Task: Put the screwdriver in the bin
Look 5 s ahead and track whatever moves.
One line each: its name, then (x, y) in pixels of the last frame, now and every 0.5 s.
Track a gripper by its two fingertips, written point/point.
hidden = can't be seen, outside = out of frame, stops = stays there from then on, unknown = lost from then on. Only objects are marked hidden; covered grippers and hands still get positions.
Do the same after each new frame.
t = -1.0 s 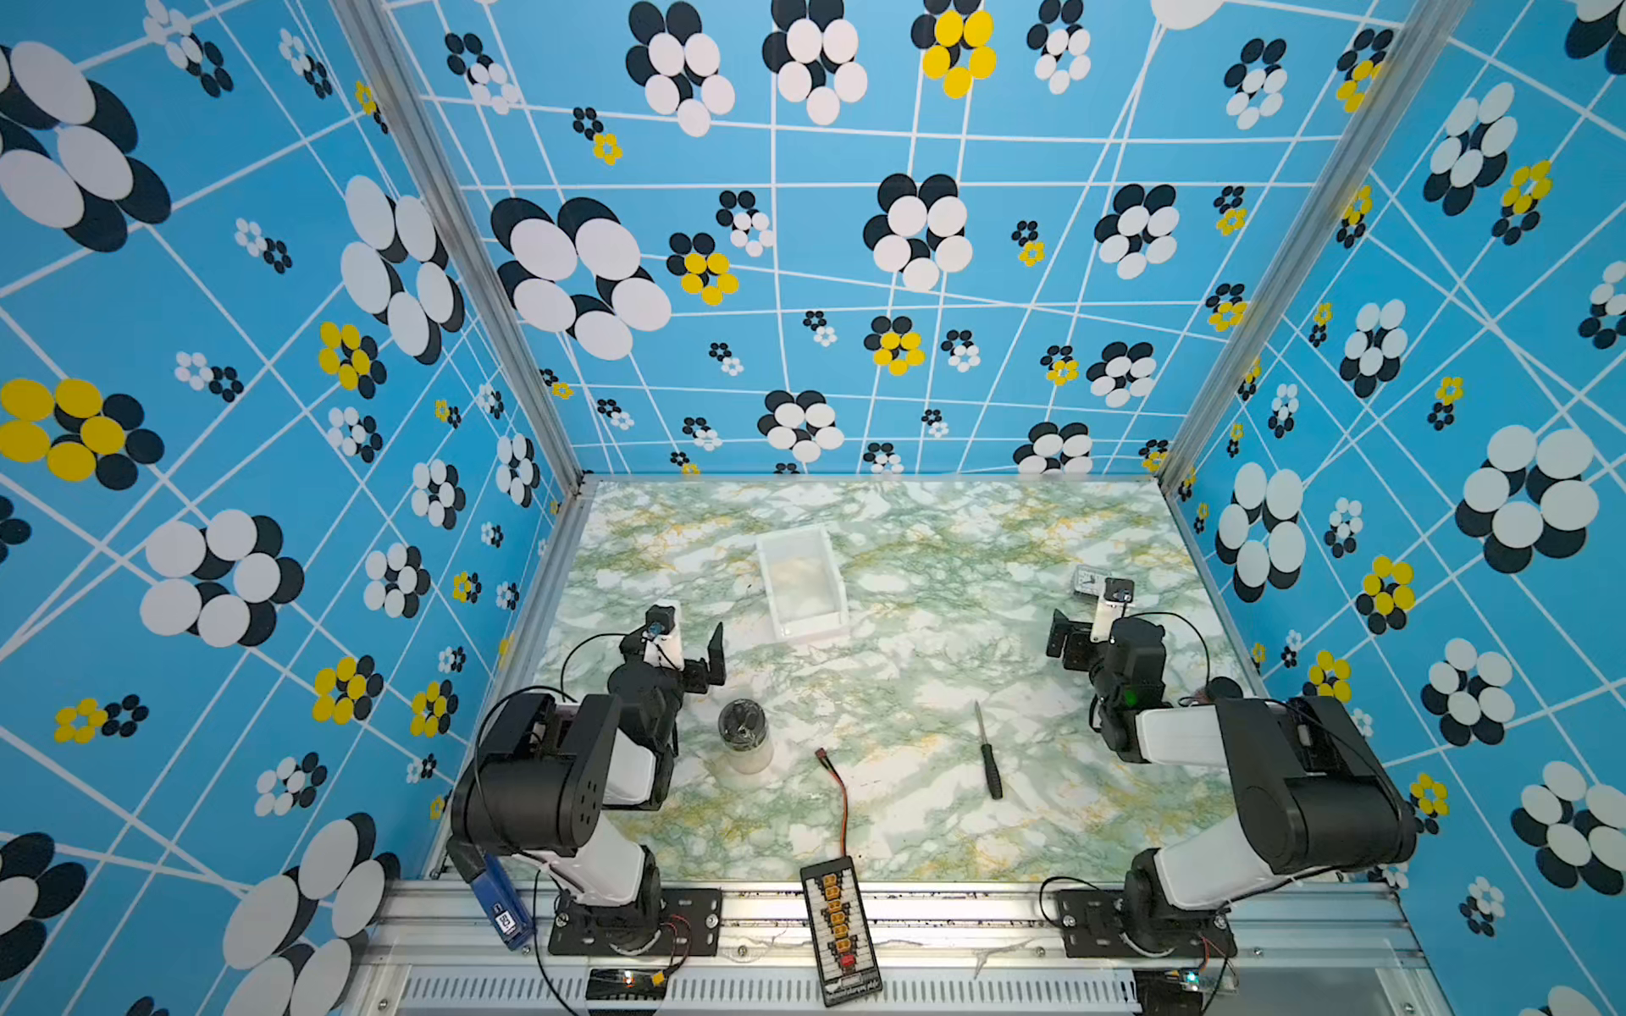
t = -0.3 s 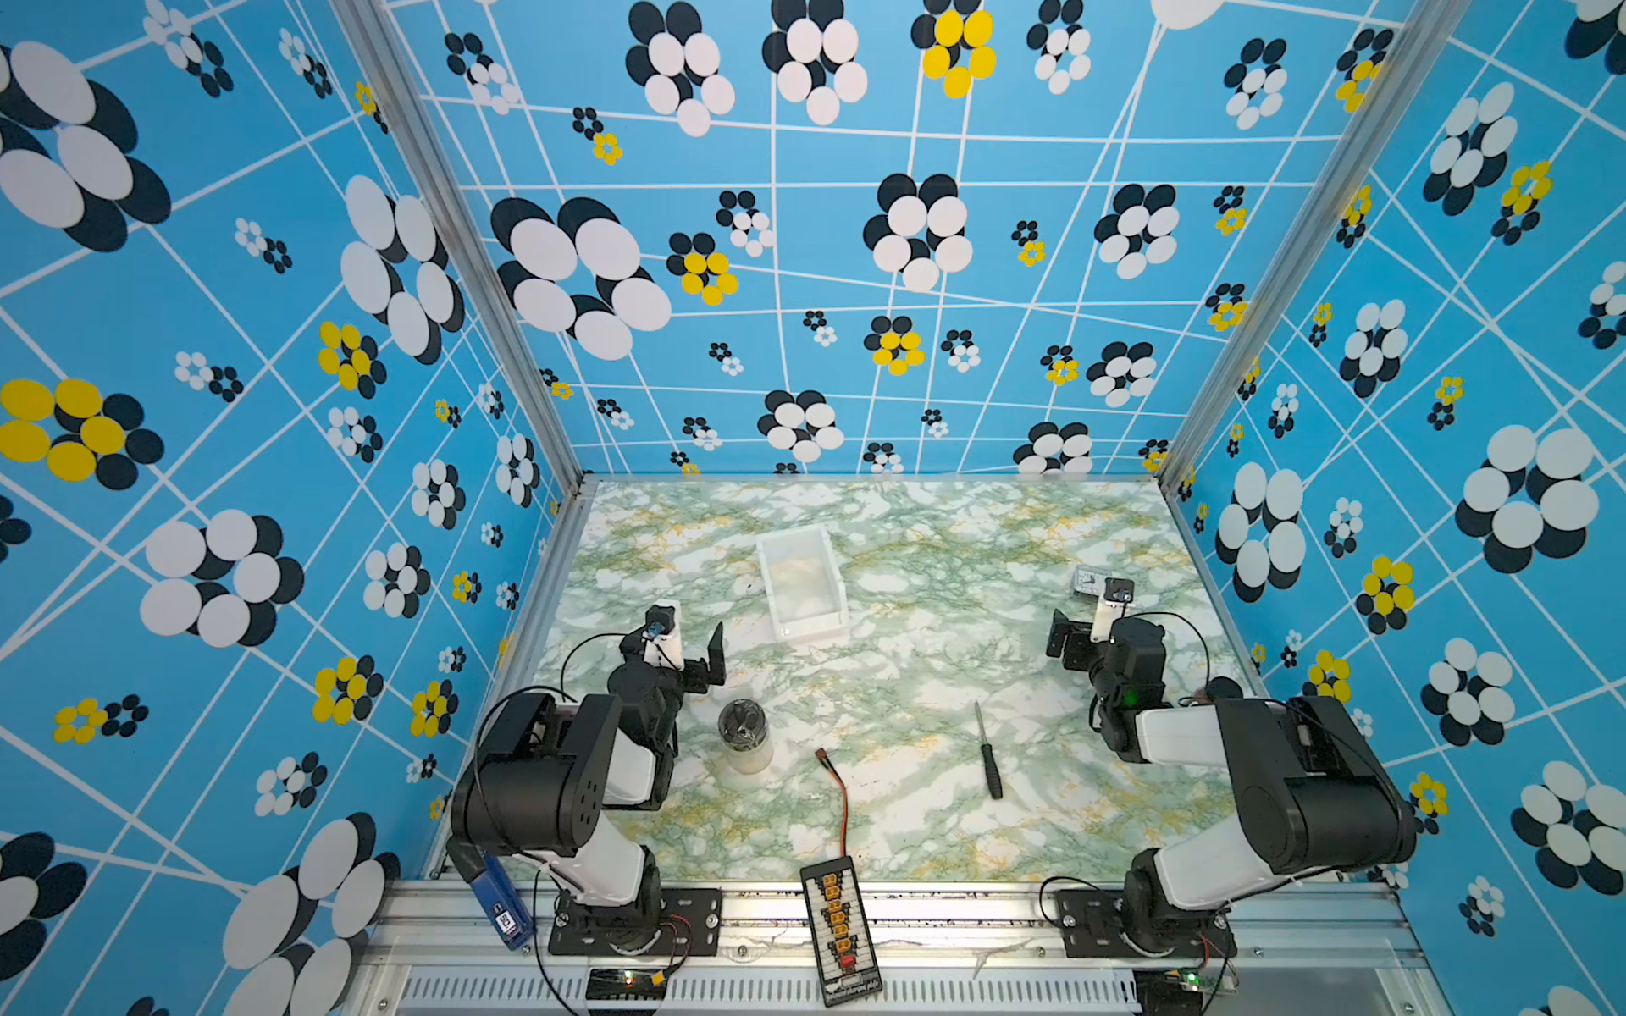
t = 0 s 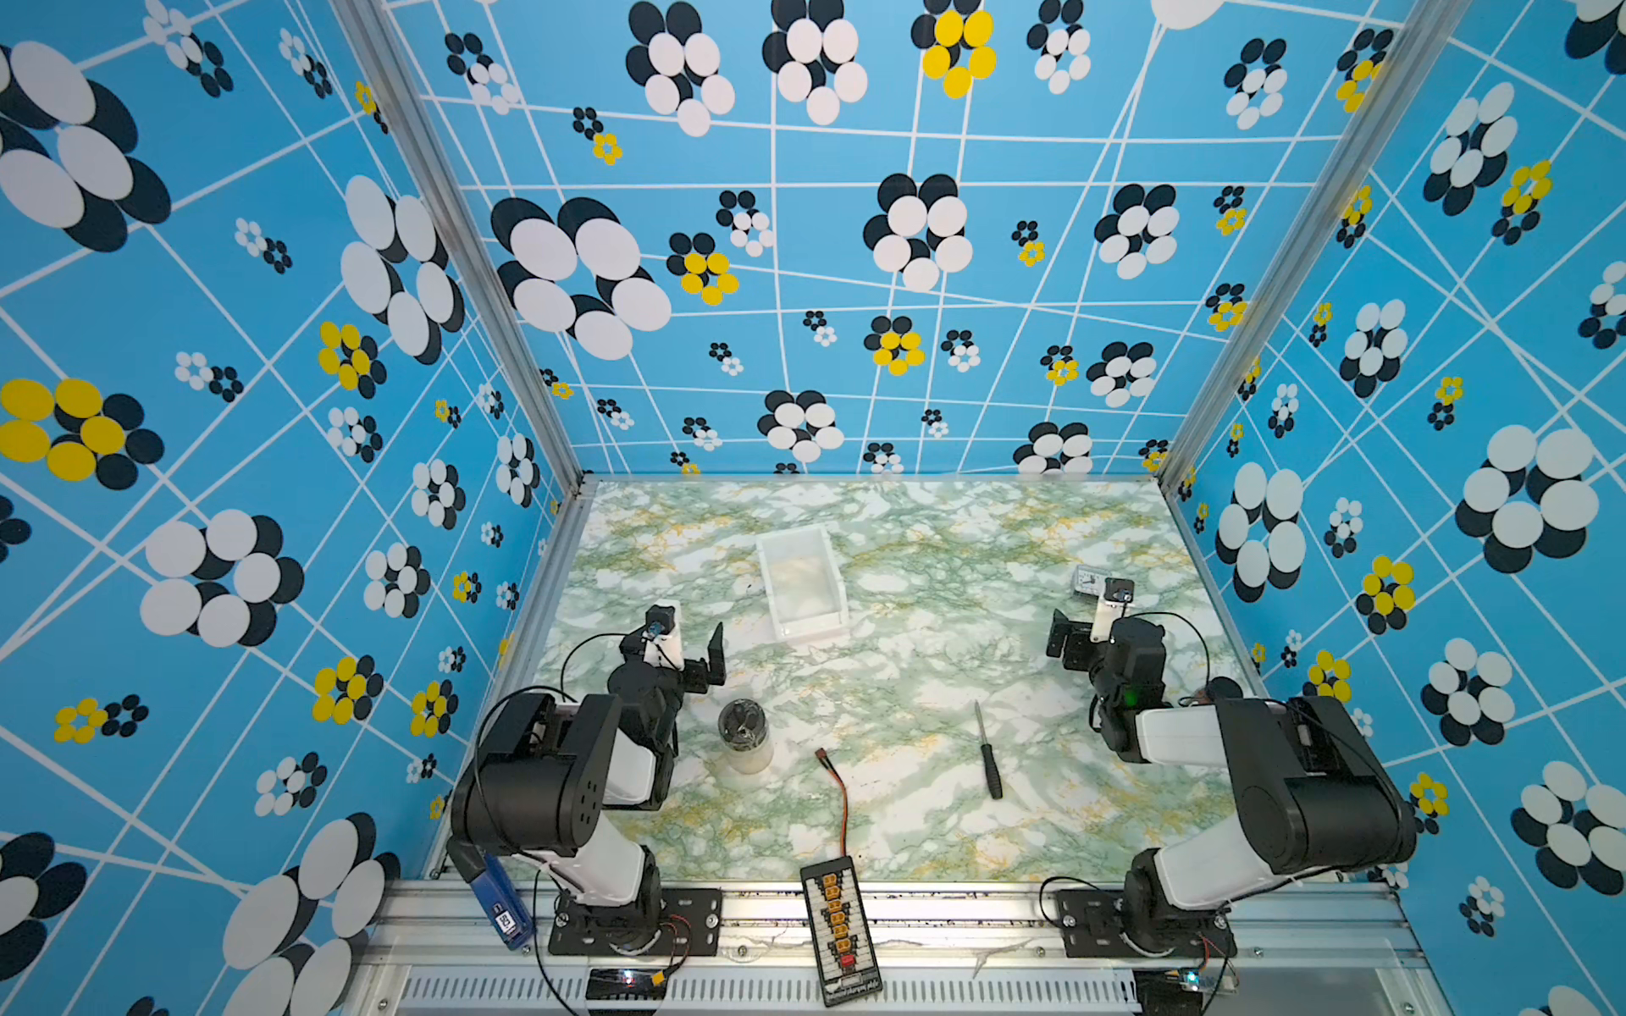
left gripper: (721, 625)/(671, 627) (730, 619)/(680, 619) (732, 602)/(683, 602) (721, 623)/(677, 619) (736, 627)/(693, 616) (743, 618)/(704, 603) (747, 607)/(709, 594) stops
right gripper: (1057, 610)/(1100, 620) (1061, 598)/(1102, 609) (1070, 574)/(1105, 587) (1010, 733)/(1018, 703) (985, 780)/(1003, 753) (981, 782)/(1002, 768) (981, 780)/(999, 775) (952, 746)/(966, 740) (873, 660)/(885, 652) (810, 599)/(821, 589) (803, 607)/(813, 597)

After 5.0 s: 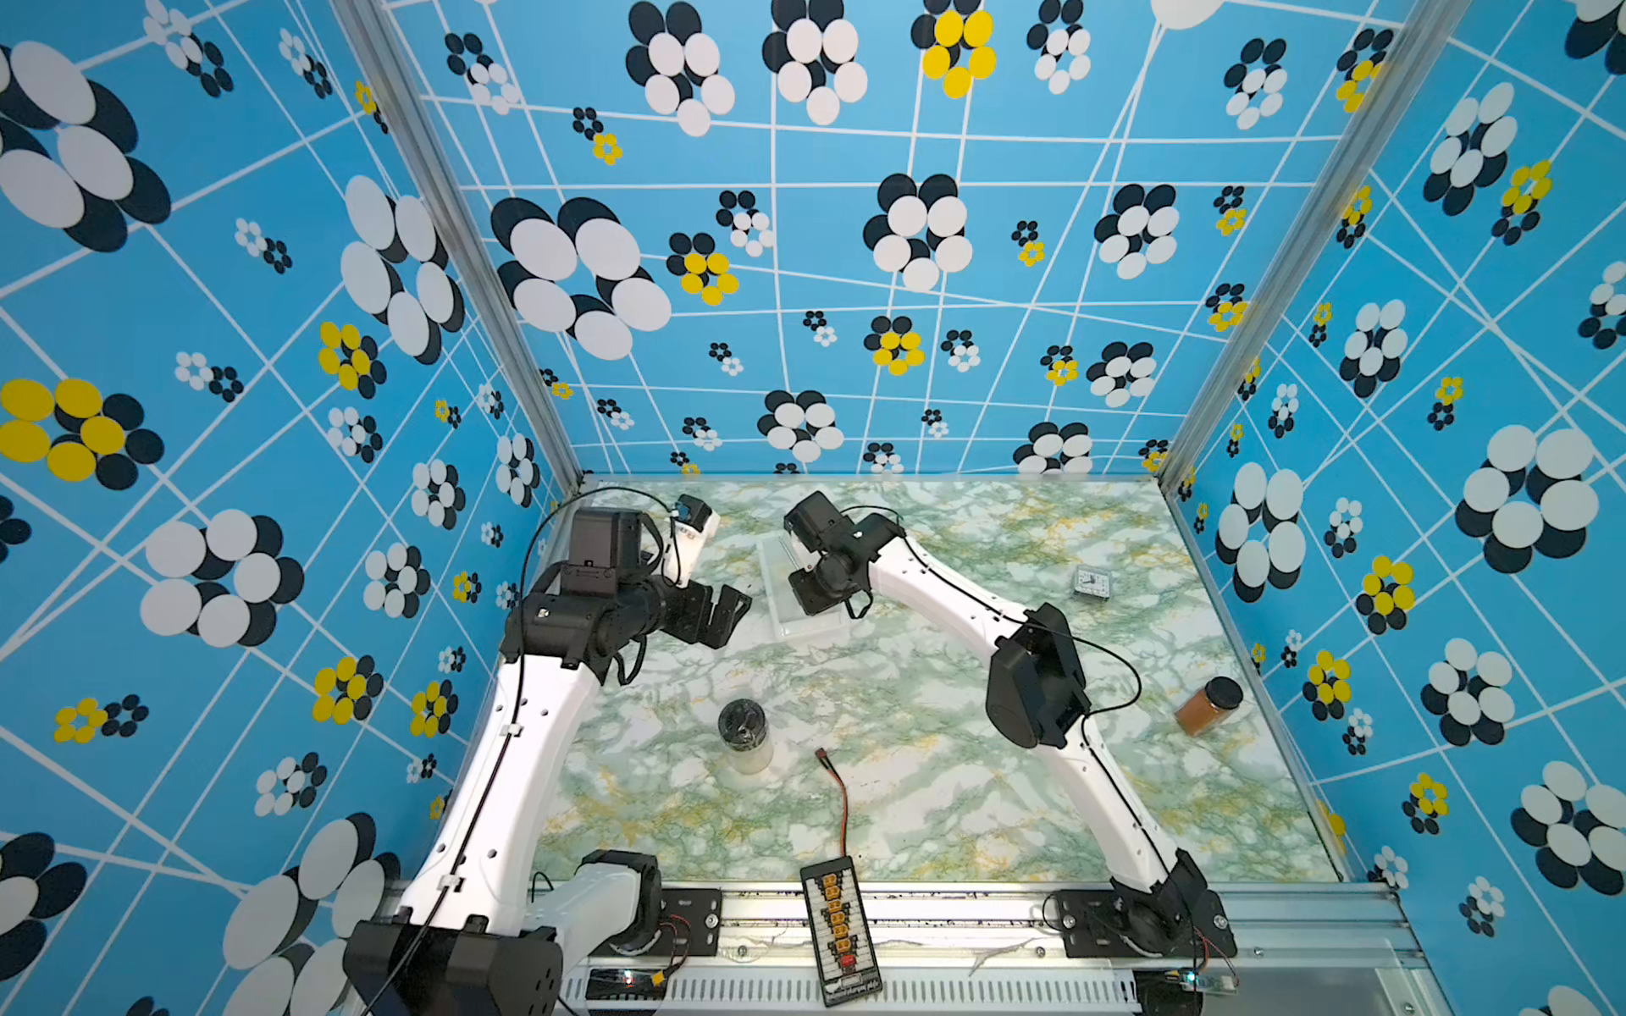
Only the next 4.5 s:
left gripper: (749, 597)/(711, 587) (752, 597)/(714, 584) (753, 594)/(714, 584) (744, 586)/(708, 578) (689, 559)/(666, 559) (688, 615)/(655, 622) stops
right gripper: (803, 607)/(813, 597) (800, 615)/(810, 605) (798, 610)/(815, 592) (809, 595)/(821, 575) (866, 561)/(861, 526) (958, 663)/(958, 625) (1074, 612)/(1102, 638) (1084, 623)/(1124, 639) (1057, 605)/(1100, 617) (1057, 605)/(1100, 617)

